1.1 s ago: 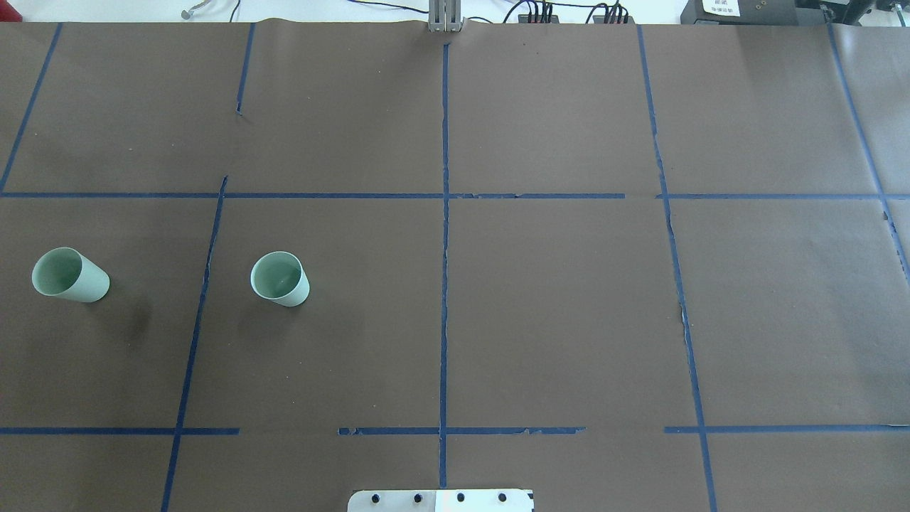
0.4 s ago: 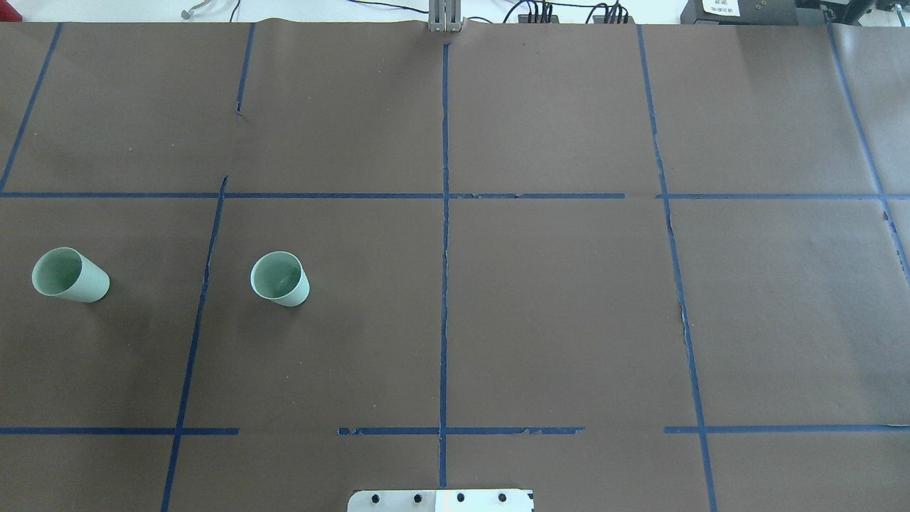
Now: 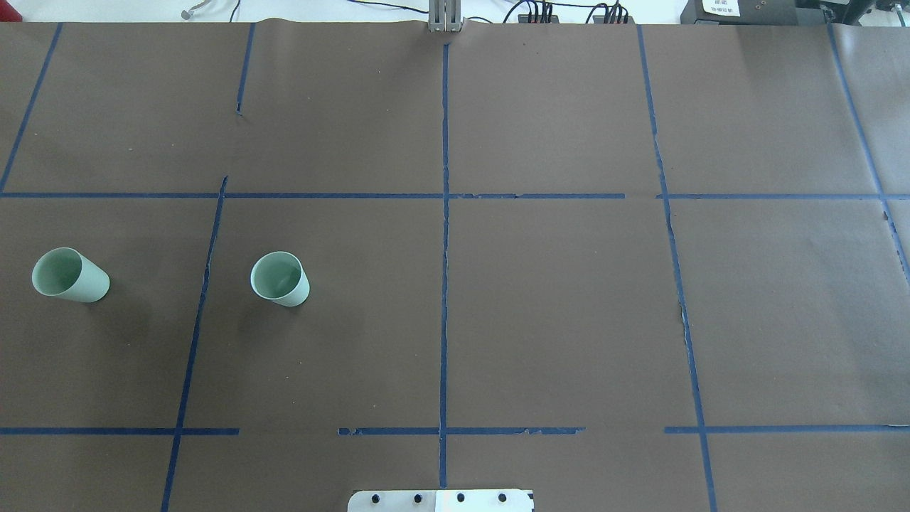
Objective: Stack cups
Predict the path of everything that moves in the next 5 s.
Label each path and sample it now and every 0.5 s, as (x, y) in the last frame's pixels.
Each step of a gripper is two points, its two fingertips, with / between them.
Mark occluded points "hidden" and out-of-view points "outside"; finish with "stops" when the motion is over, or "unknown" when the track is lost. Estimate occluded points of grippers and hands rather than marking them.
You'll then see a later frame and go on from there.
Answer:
pale green cup: (71, 274) (71, 274) (71, 274) (71, 274) (71, 274) (73, 275) (73, 268) (124, 240) (201, 249) (252, 261) (256, 258)
black robot gripper: outside (27, 233)/(0, 245) (57, 254)/(1, 265) (70, 268)/(14, 276) (71, 277)/(31, 284) (56, 278)/(49, 281) (56, 271)/(49, 275) (105, 245)/(98, 249) (181, 255)/(174, 259) (234, 266)/(227, 271) (239, 264)/(232, 268)

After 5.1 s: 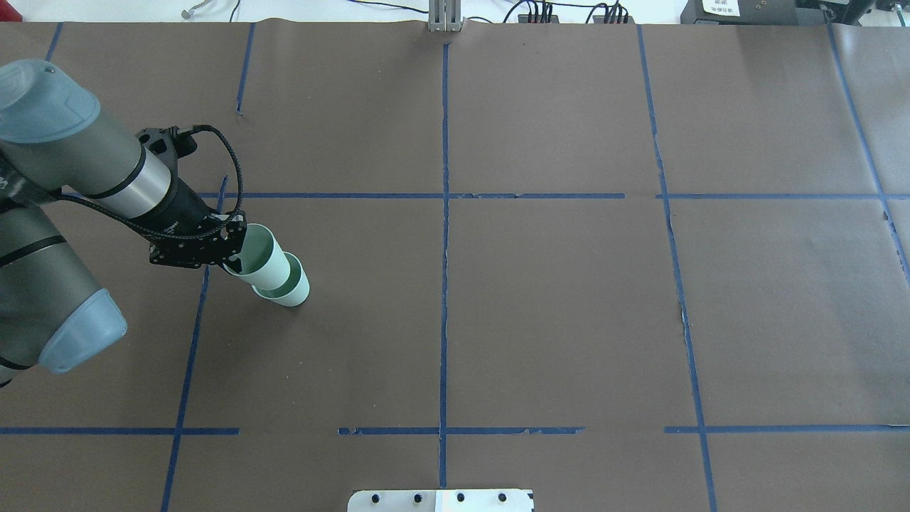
pale green cup: (257, 257) (265, 264) (273, 272) stops
black robot gripper: (240, 263)/(233, 267) (242, 250)/(212, 258) (244, 236)/(191, 249) (180, 207)/(118, 216) outside outside outside outside outside outside outside

